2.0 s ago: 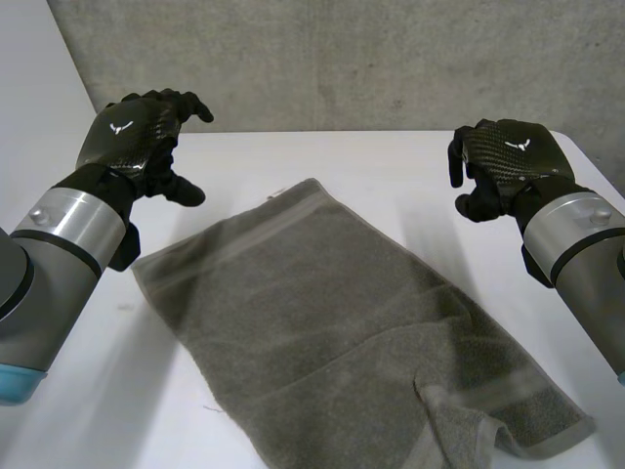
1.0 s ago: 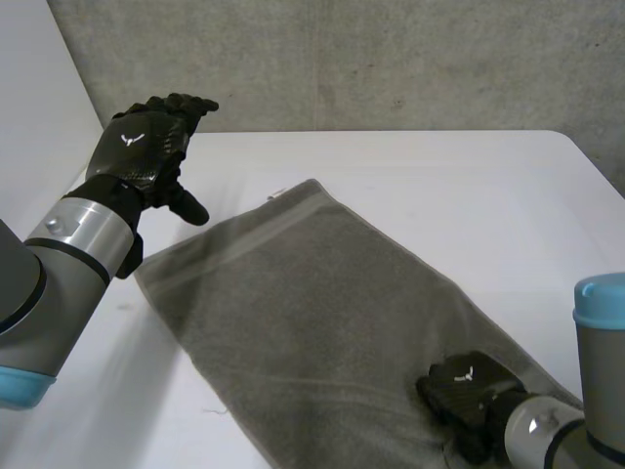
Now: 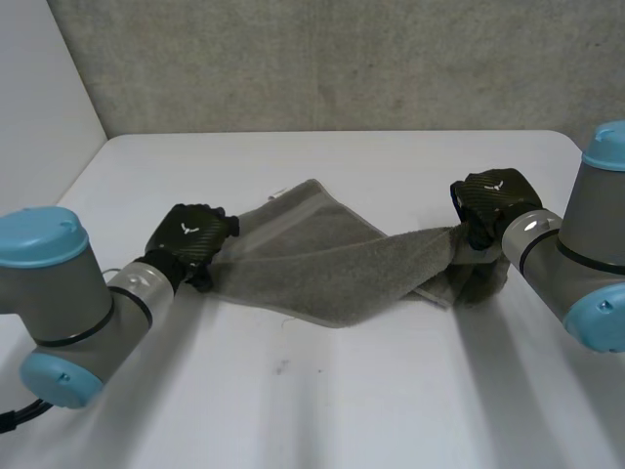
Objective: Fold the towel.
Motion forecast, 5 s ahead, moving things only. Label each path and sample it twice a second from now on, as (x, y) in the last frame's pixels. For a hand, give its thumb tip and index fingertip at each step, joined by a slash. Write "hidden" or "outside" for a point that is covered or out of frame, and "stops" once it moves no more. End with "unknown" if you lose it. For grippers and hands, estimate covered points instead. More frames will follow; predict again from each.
gray towel: (335, 262) (333, 263) (342, 257) (334, 234) (339, 149) (348, 286) (346, 288) (345, 287) (339, 242) (321, 99) (312, 227)
left hand: (206, 286)/(234, 232) (209, 292)/(234, 256) (177, 242)/(195, 211) (184, 208)/(199, 177) (148, 119)/(163, 89) (200, 260)/(218, 233) (200, 272)/(219, 242) (198, 273)/(217, 246) (197, 273)/(216, 244) outside (173, 316)/(199, 279)
right hand: (478, 244)/(462, 219) (475, 248)/(461, 224) (508, 255)/(483, 233) (485, 165)/(471, 138) (505, 153)/(487, 131) (481, 253)/(455, 191) (450, 339)/(424, 282) (441, 331)/(420, 289) (458, 249)/(441, 224) (490, 53)/(477, 39) (462, 261)/(438, 235)

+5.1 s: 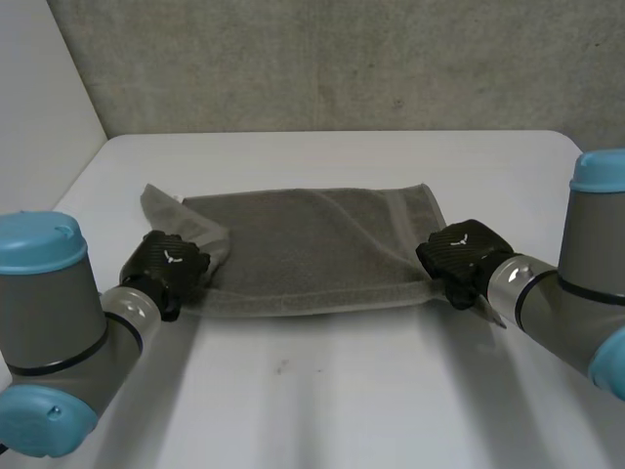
gray towel: (311, 253) (309, 260) (310, 260) (310, 262) (310, 262) (310, 263) (311, 260) (321, 275) (332, 263) (331, 162) (331, 113)
left hand: (173, 316)/(199, 279) (157, 302)/(190, 255) (174, 299)/(202, 263) (173, 286)/(201, 253) (173, 292)/(197, 265) (173, 297)/(192, 278) (169, 289)/(189, 267) (134, 304)/(163, 275) (103, 305)/(141, 267) (118, 162)/(143, 135) (128, 95)/(146, 74)
right hand: (456, 303)/(431, 275) (472, 288)/(455, 263) (480, 286)/(464, 261) (477, 287)/(461, 264) (480, 286)/(463, 262) (482, 284)/(465, 261) (481, 289)/(465, 266) (513, 319)/(482, 291) (551, 315)/(506, 280) (530, 190)/(503, 155) (518, 132)/(500, 99)

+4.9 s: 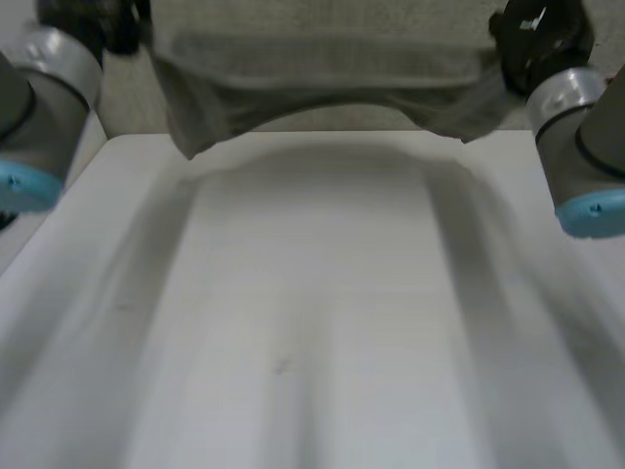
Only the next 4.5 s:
gray towel: (330, 81) (336, 242) (335, 225) (331, 66) (324, 161) (339, 289) (354, 305) (352, 285) stops
left hand: (129, 48)/(146, 28) (125, 282)/(149, 259) (110, 369)/(146, 341) outside (161, 224)/(179, 202) (115, 358)/(152, 327) (154, 294)/(181, 272) (179, 232)/(202, 199) (174, 217)/(206, 134) (187, 238)/(204, 143)
right hand: (514, 90)/(501, 56) (534, 302)/(496, 270) (572, 331)/(522, 292) outside (484, 223)/(457, 192) (565, 348)/(513, 313) (532, 300)/(495, 273) (494, 234)/(476, 204) (523, 212)/(506, 145) (559, 316)/(536, 259)

